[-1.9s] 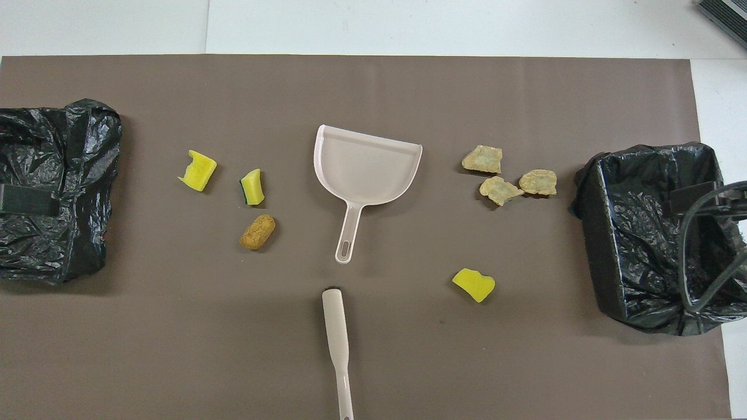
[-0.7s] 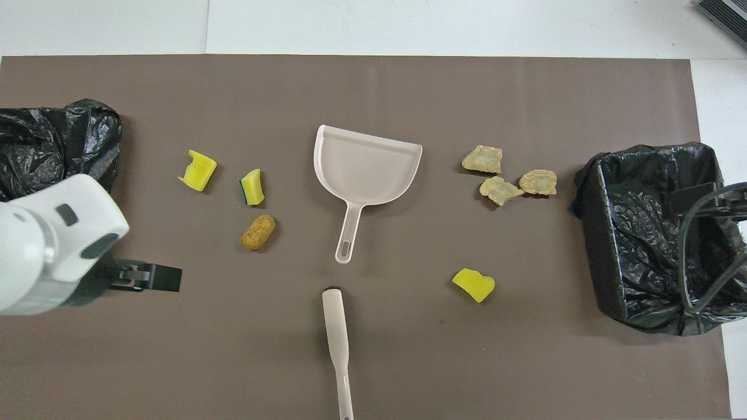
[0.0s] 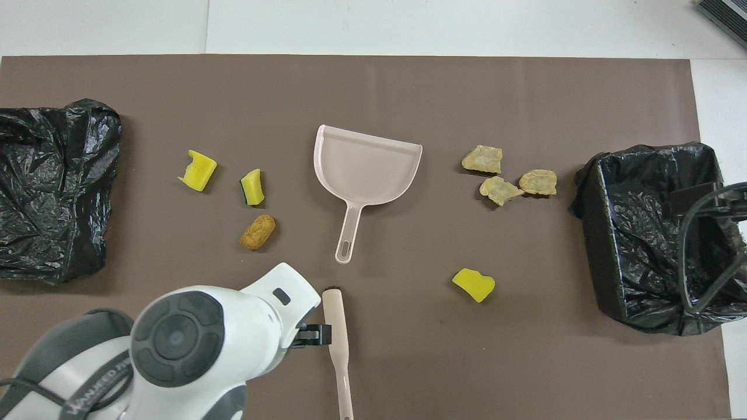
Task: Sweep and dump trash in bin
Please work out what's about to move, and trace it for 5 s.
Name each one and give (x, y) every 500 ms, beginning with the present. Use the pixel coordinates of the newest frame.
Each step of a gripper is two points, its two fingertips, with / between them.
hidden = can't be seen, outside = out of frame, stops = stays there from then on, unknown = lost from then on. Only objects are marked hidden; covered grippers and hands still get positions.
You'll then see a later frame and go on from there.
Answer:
beige hand brush: (338, 355) (338, 355) (338, 355) (338, 355) (340, 354) (322, 335) (250, 286) (179, 219) (144, 172) (159, 176) (187, 192)
notched yellow sponge piece: (198, 170) (198, 170) (198, 170) (198, 170) (198, 170) (198, 170) (198, 170) (198, 170) (198, 170) (198, 170) (219, 184)
robot's left gripper: (310, 331)/(255, 332) (364, 396)/(316, 396) (373, 412)/(327, 411) (372, 403)/(327, 402) (350, 399)/(337, 399) (323, 378)/(310, 376) (257, 327)/(242, 327) (157, 259)/(142, 258) (141, 205)/(127, 203) (149, 212)/(136, 208) (178, 231)/(165, 227)
robot's right gripper: (733, 213)/(668, 211) (733, 213)/(668, 211) (733, 213)/(668, 211) (733, 213)/(668, 211) (733, 213)/(668, 211) (724, 212)/(659, 211) (609, 201)/(551, 196) (492, 193)/(442, 180) (417, 211)/(371, 198) (372, 225)/(331, 213) (363, 228)/(335, 220)

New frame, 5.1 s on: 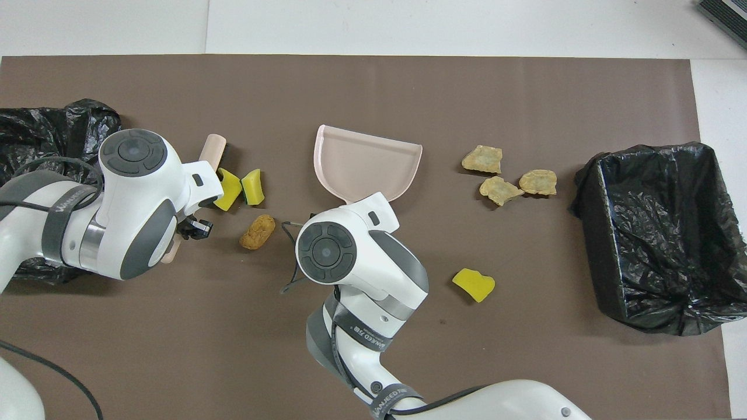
beige dustpan: (365, 177) (364, 174) (371, 169) (382, 183) (400, 211) (400, 220) (395, 221) (391, 223) stops
beige hand brush: (195, 196) (187, 181) (175, 182) (180, 190) (197, 211) (227, 228) (281, 243) (320, 257) (295, 255) (260, 263) (283, 281)
notched yellow sponge piece: (225, 189) (225, 179) (224, 179) (224, 178) (228, 180) (255, 190) (313, 205) (359, 218) stops
yellow and green sponge piece: (252, 187) (254, 187) (254, 187) (254, 187) (254, 187) (276, 195) (332, 214) (377, 234) stops
brown oval nugget: (258, 232) (258, 232) (258, 232) (258, 232) (258, 232) (266, 235) (291, 243) hidden hidden (292, 241) (302, 240)
robot's left gripper: (184, 233)/(171, 229) (181, 214)/(167, 213) (183, 217)/(170, 219) (189, 226)/(176, 227) (199, 246)/(186, 246) (227, 262)/(214, 262) (288, 278)/(275, 277) (334, 300)/(321, 298) (301, 286)/(287, 289) (268, 303)/(255, 308) (315, 323)/(302, 326)
robot's right gripper: (362, 228)/(339, 222) (370, 219)/(355, 219) (413, 212)/(398, 217) (440, 206)/(431, 219) (456, 218)/(452, 232) (453, 224)/(450, 238) (446, 223)/(444, 237) (441, 224)/(439, 238) stops

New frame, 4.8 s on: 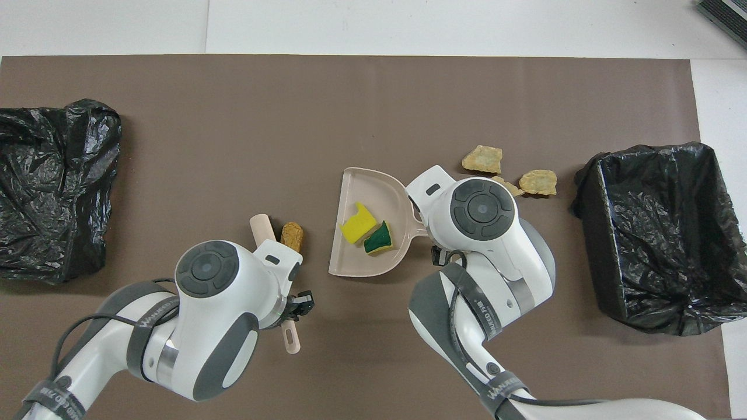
beige dustpan: (389, 224) (389, 224) (389, 224) (387, 221) (411, 212) (486, 198) (599, 197) (669, 209) (732, 219) (742, 218) (746, 223)
beige hand brush: (275, 281) (297, 280) (318, 279) (278, 250) (219, 222) (194, 220) (240, 243) (292, 278) (339, 309) stops
notched yellow sponge piece: (358, 223) (368, 221) (378, 219) (379, 215) (403, 205) (479, 189) (590, 185) (663, 196) (726, 205) (727, 206) (742, 214)
yellow and green sponge piece: (378, 238) (382, 238) (387, 238) (388, 235) (414, 226) (492, 212) (604, 208) (678, 220) (743, 230) (745, 233) hidden
brown oval nugget: (292, 241) (321, 238) (349, 235) (355, 233) (378, 226) (454, 214) (566, 212) (638, 224) (695, 235) (651, 239) (644, 245)
robot's left gripper: (292, 314)/(279, 318) (342, 326)/(329, 329) (347, 321)/(334, 323) (290, 281)/(276, 283) (221, 263)/(207, 264) (190, 257)/(175, 259) (248, 284)/(233, 284) (346, 335)/(332, 336) (350, 345)/(337, 347) (353, 349)/(340, 350) (352, 317)/(309, 324)
robot's right gripper: (439, 223)/(437, 237) (439, 223)/(437, 237) (439, 223)/(437, 237) (435, 223)/(433, 237) (460, 204)/(461, 219) (549, 180)/(551, 197) (674, 176)/(678, 193) outside outside outside outside

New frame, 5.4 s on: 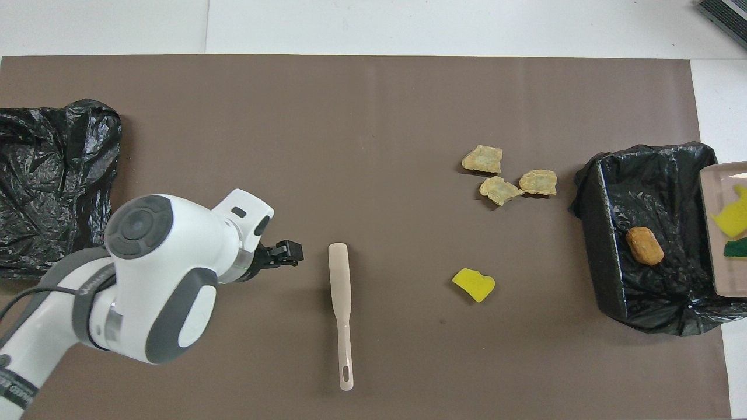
beige dustpan: (746, 226) (746, 222) (746, 226) (733, 230) (667, 215) (563, 183) (474, 156) (400, 162) (361, 165) (344, 165) (344, 166)
notched yellow sponge piece: (734, 213) (728, 211) (678, 234) hidden (685, 237) hidden (685, 237) stops
yellow and green sponge piece: (740, 247) (739, 246) (700, 258) hidden (682, 258) hidden (682, 258) stops
robot's left gripper: (292, 259)/(248, 271) (188, 244)/(137, 250) (112, 221)/(55, 224) (97, 219)/(36, 221) (97, 209)/(36, 211) (95, 211)/(32, 212) (80, 218)/(13, 220) (83, 222)/(16, 225) stops
robot's right gripper: outside outside outside outside outside (629, 210)/(619, 225) (513, 198)/(498, 205) (414, 212)/(399, 214) (357, 204)/(342, 203) (348, 211)/(318, 209) (351, 267)/(305, 266)

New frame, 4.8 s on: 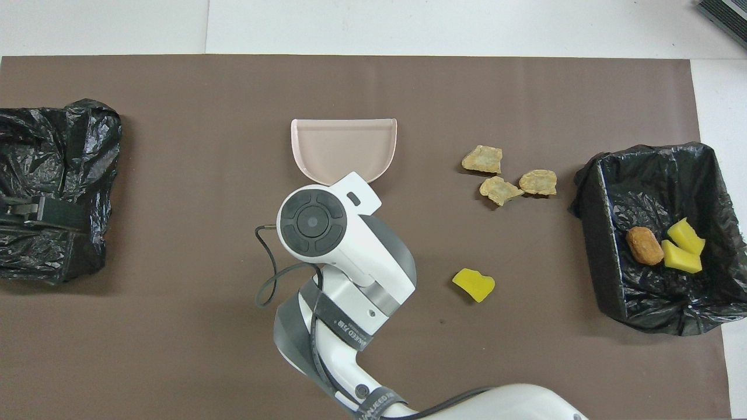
beige hand brush: hidden (342, 314) (343, 314) (351, 314) (378, 323) (454, 292) (518, 248) (574, 203) (526, 215) (495, 224) (506, 215)
squarish tan chip: (482, 160) (482, 160) (482, 160) (482, 160) (482, 160) (482, 160) (482, 160) (482, 160) (458, 166) (432, 173) (423, 175)
jagged tan chip: (501, 190) (501, 190) (501, 190) (501, 190) (501, 190) (501, 190) (501, 190) (500, 190) (473, 203) (443, 222) (432, 230)
oval tan chip: (538, 182) (538, 182) (538, 182) (538, 182) (538, 182) (538, 182) (538, 182) (537, 182) (501, 193) (464, 207) (451, 212)
robot's left gripper: (81, 225)/(13, 227) (81, 226)/(14, 228) (82, 226)/(15, 229) (85, 220)/(18, 223) (125, 169)/(61, 174) (237, 152)/(184, 160) (325, 183)/(278, 184) (357, 202)/(313, 200) (368, 221)/(326, 215) (349, 224)/(331, 221) (320, 219)/(306, 215)
robot's right gripper: (351, 231)/(305, 228) (359, 302)/(313, 302) (368, 348)/(328, 348) (357, 350)/(344, 350) (376, 363)/(362, 362) (459, 339)/(444, 338) (549, 277)/(535, 280) (593, 233)/(579, 236) (554, 237)/(542, 242) (508, 260)/(497, 266) (532, 241)/(520, 247)

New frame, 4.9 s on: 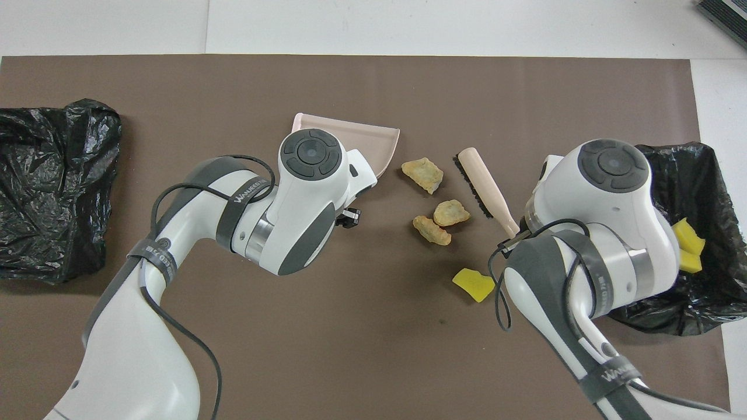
beige dustpan: (342, 165) (307, 172) (264, 203) (264, 209) (264, 213) (262, 217) (266, 225) (281, 227) stops
beige hand brush: (503, 215) (516, 223) (520, 273) (499, 294) (472, 303) (443, 278) (446, 249) (474, 226) (432, 235) (367, 260) (370, 261)
heart-shaped yellow sponge piece: (474, 285) (474, 285) (473, 285) (462, 283) (444, 278) (417, 264) (409, 258) (409, 258) (409, 258) hidden hidden
squarish tan chip: (423, 175) (423, 175) (423, 175) (423, 175) (423, 175) (423, 175) (423, 175) (423, 175) (387, 177) (365, 178) (362, 178)
jagged tan chip: (432, 230) (432, 230) (432, 230) (432, 230) (432, 230) (426, 226) (416, 219) (416, 218) (384, 229) (322, 253) (298, 257)
oval tan chip: (451, 212) (451, 212) (451, 212) (451, 212) (451, 212) (446, 210) (439, 207) (440, 208) (400, 218) (343, 235) (316, 236)
robot's left gripper: (331, 220)/(316, 217) (266, 218)/(253, 210) (201, 250)/(192, 238) (193, 255)/(187, 242) (200, 253)/(193, 240) (193, 246)/(189, 232) (192, 248)/(190, 233) (217, 254)/(215, 240) stops
robot's right gripper: (527, 243)/(515, 249) (536, 249)/(524, 255) (538, 308)/(525, 311) (502, 357)/(489, 355) (465, 344)/(453, 339) (421, 308)/(409, 302) (457, 289)/(444, 286) (506, 255)/(493, 256) (454, 265)/(442, 269) (381, 298)/(369, 303) (368, 301)/(355, 303)

